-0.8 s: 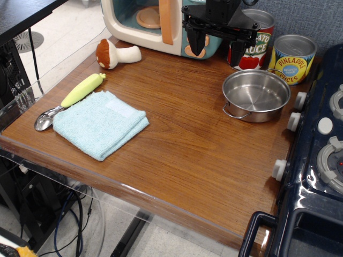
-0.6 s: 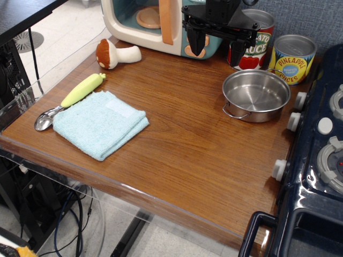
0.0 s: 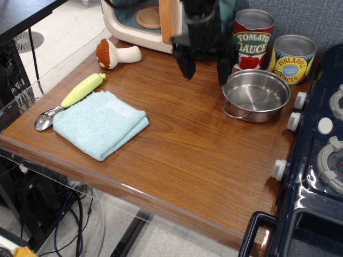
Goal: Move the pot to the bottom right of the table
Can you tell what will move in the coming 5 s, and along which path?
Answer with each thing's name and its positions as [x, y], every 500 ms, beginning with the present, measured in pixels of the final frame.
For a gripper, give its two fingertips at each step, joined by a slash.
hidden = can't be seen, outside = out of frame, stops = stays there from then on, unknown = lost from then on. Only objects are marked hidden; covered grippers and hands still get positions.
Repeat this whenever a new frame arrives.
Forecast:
steel pot: [256, 95] [255, 95] [255, 97] [254, 100] [247, 101] [232, 111] [226, 152] [219, 171] [214, 173] stops
black robot gripper: [189, 79]/[223, 85] [198, 94]/[229, 99] [212, 98]/[228, 101] [217, 100]/[225, 101] [211, 99]/[218, 100] [195, 107]/[202, 109] [188, 145]/[196, 148] [181, 160]/[189, 164] [171, 156]/[188, 165] [165, 143]/[193, 158] [163, 127]/[196, 146]

